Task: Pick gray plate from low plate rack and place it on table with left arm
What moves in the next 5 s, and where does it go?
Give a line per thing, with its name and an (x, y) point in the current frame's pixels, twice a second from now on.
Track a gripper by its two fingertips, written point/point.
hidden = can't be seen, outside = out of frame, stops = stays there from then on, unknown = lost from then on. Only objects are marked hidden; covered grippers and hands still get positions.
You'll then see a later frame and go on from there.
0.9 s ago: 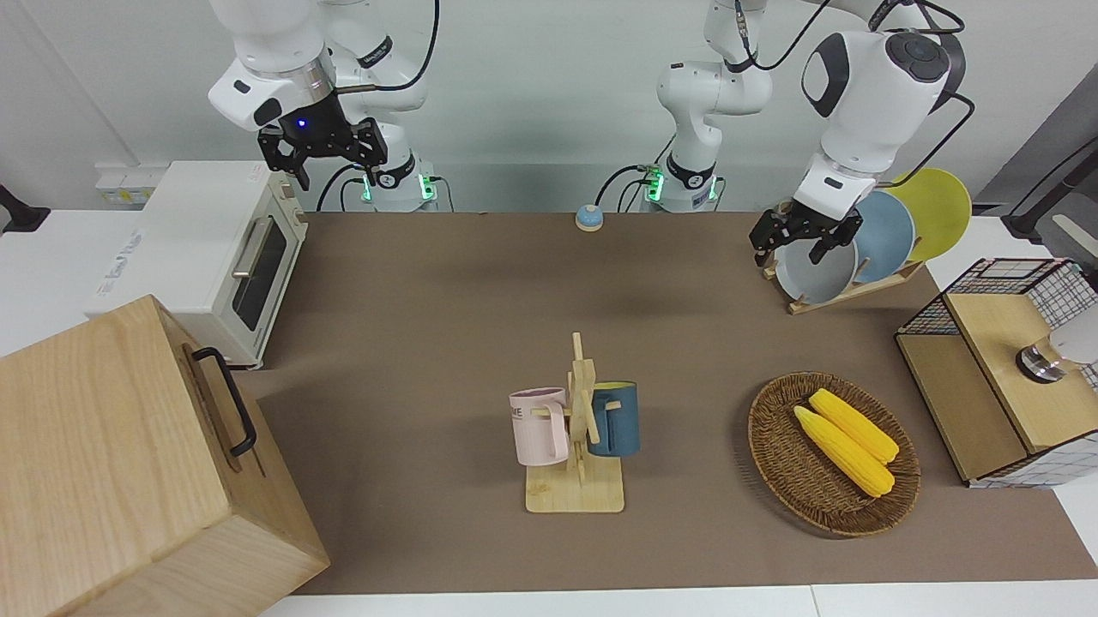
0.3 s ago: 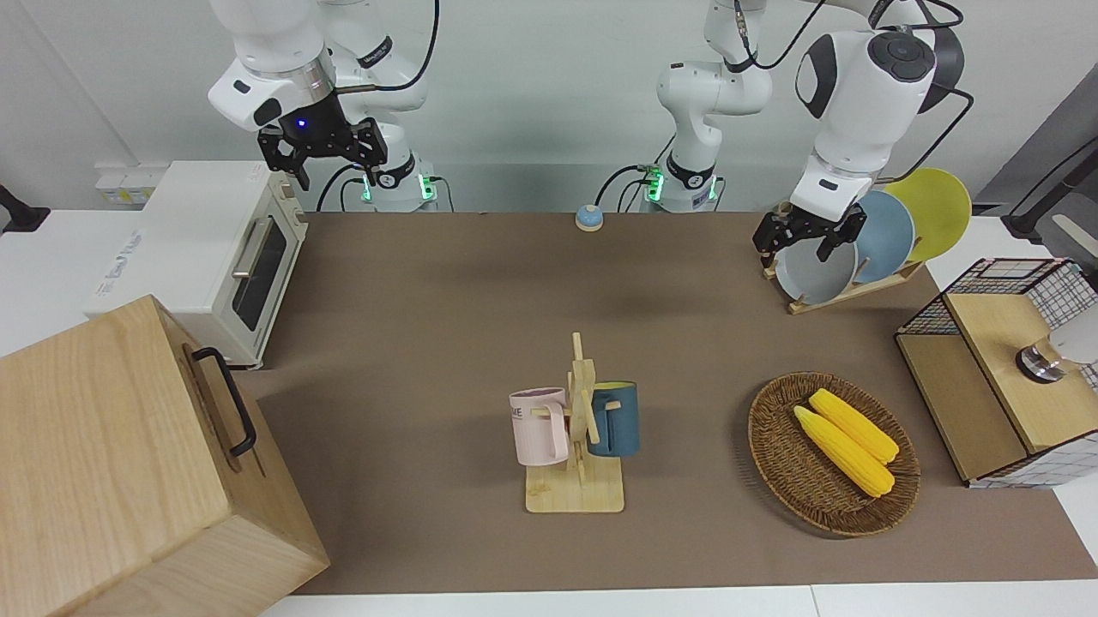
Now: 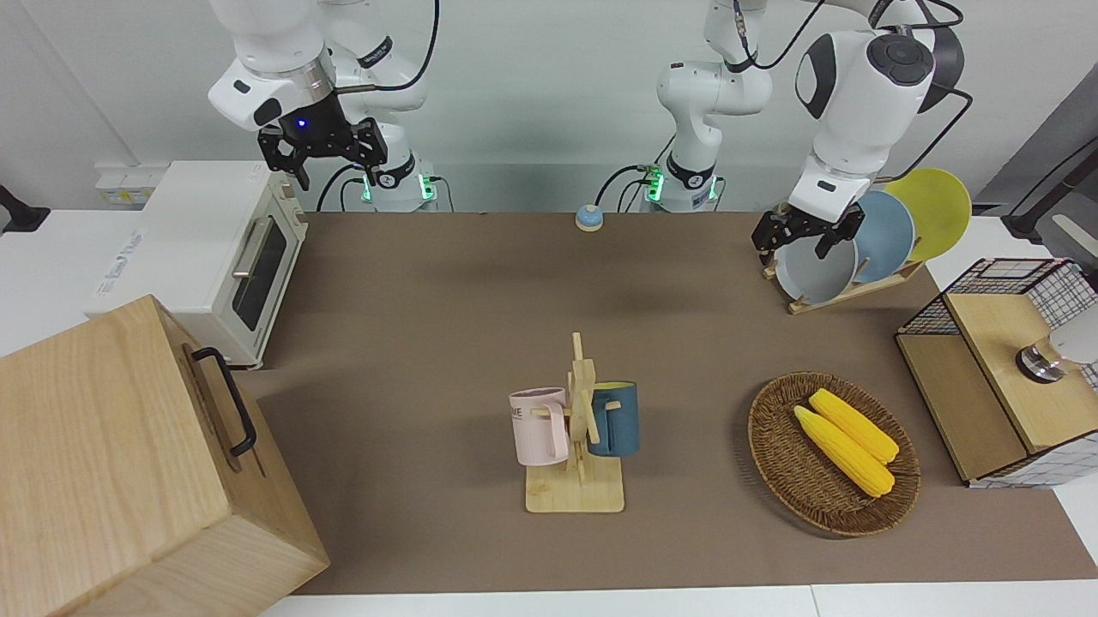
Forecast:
gray plate: (815, 260) (815, 260) (815, 260) (815, 260) (816, 260) (820, 256) (828, 249) (794, 243) (729, 255) (696, 268) (686, 283)
robot's left gripper: (767, 260)/(818, 254) (786, 251)/(838, 242) (810, 244)/(863, 233) (820, 240)/(871, 228) (827, 239)/(860, 231) (846, 235)/(851, 234) (865, 226)/(870, 225) (836, 219)/(840, 218) (758, 238)/(763, 238) (732, 254)/(736, 254) (718, 261)/(737, 260)

